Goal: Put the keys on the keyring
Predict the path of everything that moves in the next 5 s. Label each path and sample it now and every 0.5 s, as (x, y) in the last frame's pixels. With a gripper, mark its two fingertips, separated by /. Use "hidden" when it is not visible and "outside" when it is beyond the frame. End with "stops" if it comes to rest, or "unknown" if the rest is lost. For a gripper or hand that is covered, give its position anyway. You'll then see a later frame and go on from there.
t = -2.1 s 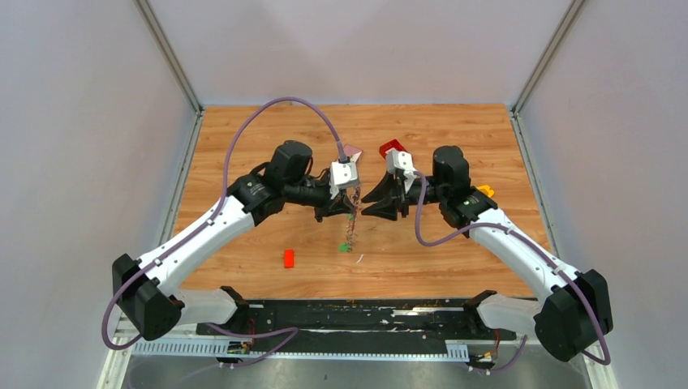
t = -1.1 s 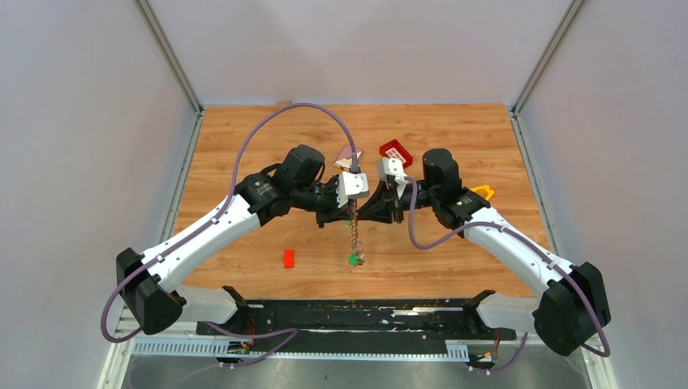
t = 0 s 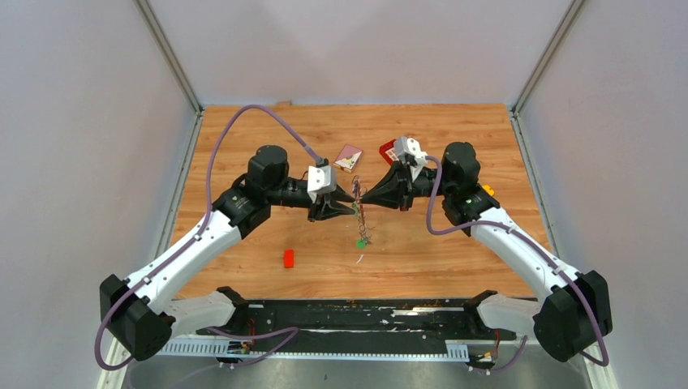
metal keyring holder with red handle: (360, 208) (360, 210) (363, 211) (364, 211) (363, 210) (363, 210) (362, 210) (359, 213) (354, 222) stops
robot's left gripper: (354, 201)/(354, 210) (357, 202)/(357, 208) (356, 208)/(356, 208) (361, 209)/(361, 209) (358, 205)/(358, 212) (360, 203)/(360, 210) (362, 203)/(362, 203) (362, 204)/(362, 204) (353, 213)/(353, 213) stops
robot's right gripper: (361, 199)/(361, 198) (361, 199)/(361, 198) (362, 199)/(362, 198) (362, 197)/(362, 196) (363, 198)/(363, 197) (363, 198)/(363, 197) (363, 198)/(363, 197) (365, 207)/(364, 195) (363, 212)/(362, 202) (358, 216)/(358, 209) (357, 219)/(356, 212)

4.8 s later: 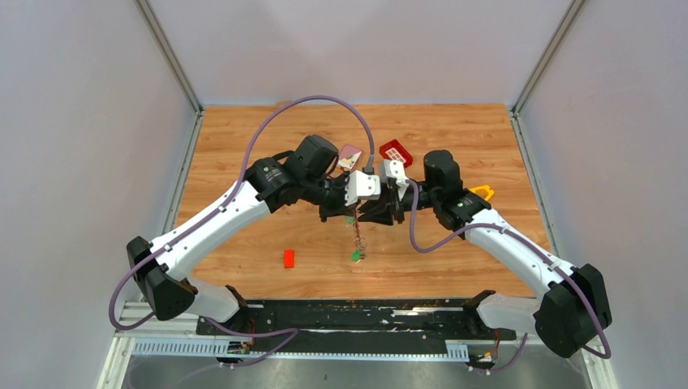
metal keyring holder with red handle: (356, 225) (357, 226) (360, 221) (362, 204) (363, 207) (365, 208) (365, 207) (365, 208) stops
green-tagged key: (356, 256) (357, 257) (362, 255) (360, 243) (361, 245) (358, 245) (366, 244) (370, 247) (370, 247) (367, 248) (361, 248)
second green-tagged key: (349, 219) (348, 220) (357, 218) (358, 205) (358, 207) (359, 207) (360, 207) (360, 209) (362, 207) (362, 209) (358, 213)
robot's left gripper: (355, 214)/(355, 214) (356, 215)/(356, 215) (356, 211)/(356, 217) (359, 199)/(360, 209) (362, 201)/(362, 202) (364, 203)/(364, 203) (366, 206)/(366, 208) (359, 198)/(360, 205) (364, 203)/(364, 210) stops
robot's right gripper: (357, 218)/(357, 212) (357, 216)/(356, 214) (361, 209)/(361, 207) (364, 196)/(364, 195) (364, 197)/(364, 196) (365, 197)/(365, 196) (365, 198)/(365, 197) (366, 199)/(366, 198) (366, 201)/(366, 200) stops

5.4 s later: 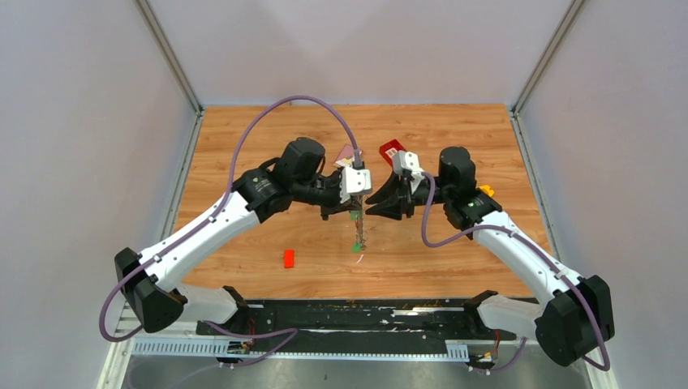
metal keyring holder with red handle: (359, 215) (359, 221) (359, 224) (359, 225) (362, 220) (364, 211) (365, 210) (375, 211) (370, 212) stops
green-tagged key: (357, 248) (358, 253) (357, 257) (358, 258) (364, 256) (364, 253) (365, 250) (379, 248) (366, 248) (358, 248) (368, 248)

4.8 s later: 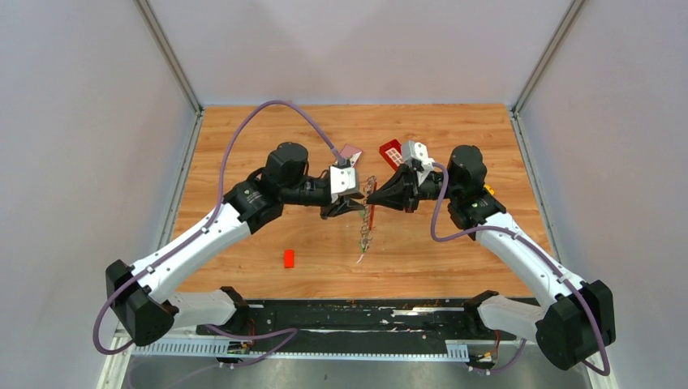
robot's left gripper: (364, 199)/(365, 207) (369, 205)/(369, 206) (365, 206)/(365, 206) (360, 212)/(360, 212) stops
robot's right gripper: (366, 199)/(366, 198) (366, 199)/(366, 198) (366, 202)/(366, 199) (368, 210)/(368, 196) (363, 216)/(362, 205) (362, 216)/(361, 207) (370, 215)/(369, 203) (369, 219)/(368, 210) (369, 219)/(367, 211) (373, 223)/(371, 213) (372, 224)/(370, 214)

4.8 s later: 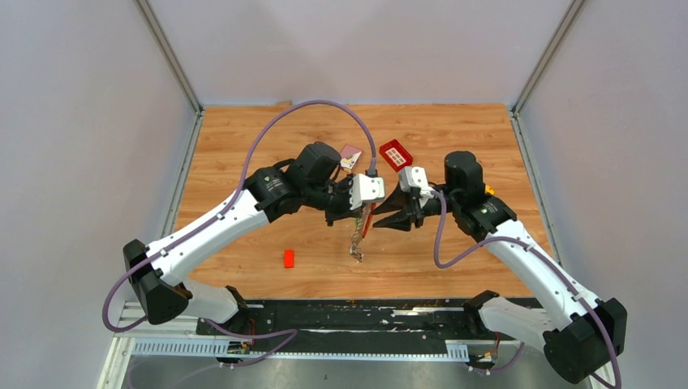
metal keyring holder with red handle: (361, 220) (361, 221) (361, 222) (363, 223) (366, 223) (366, 223) (366, 212) (368, 210) stops
green-tagged key: (356, 256) (354, 255) (354, 256) (362, 260) (375, 255) (368, 258) (369, 252) (372, 248) (375, 241) stops
robot's right gripper: (373, 223)/(371, 213) (372, 223)/(370, 213) (370, 221)/(369, 212) (366, 221)/(365, 213) (365, 219)/(364, 213) (364, 214)/(364, 213) (367, 201)/(367, 200) (368, 195)/(368, 194) stops

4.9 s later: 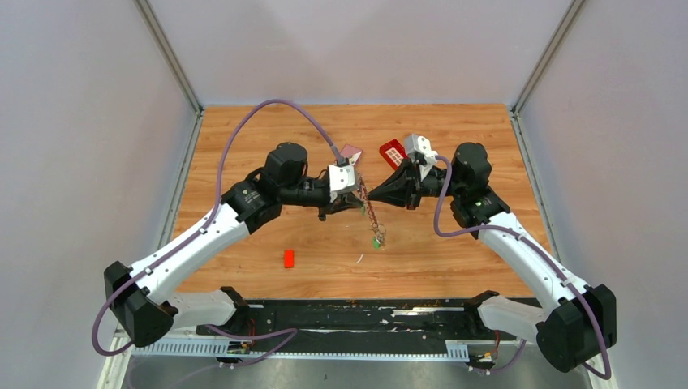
metal keyring holder with red handle: (370, 208) (375, 208) (385, 201) (372, 204) (368, 209) (364, 218) (361, 220) (362, 215) (361, 211) (366, 203) (370, 205)
green-tagged key: (376, 243) (383, 239) (406, 220) (377, 235) (366, 242) (372, 245) (376, 239) (373, 241) hidden (386, 218) hidden
robot's right gripper: (368, 194)/(368, 193) (368, 192)/(368, 191) (367, 191)/(367, 190) (368, 190)/(369, 189) (369, 192)/(369, 191) (369, 194)/(369, 192) (369, 213)/(373, 192) (370, 230)/(373, 203) (365, 229)/(369, 212) (374, 209)/(375, 207) (393, 213)/(394, 211)

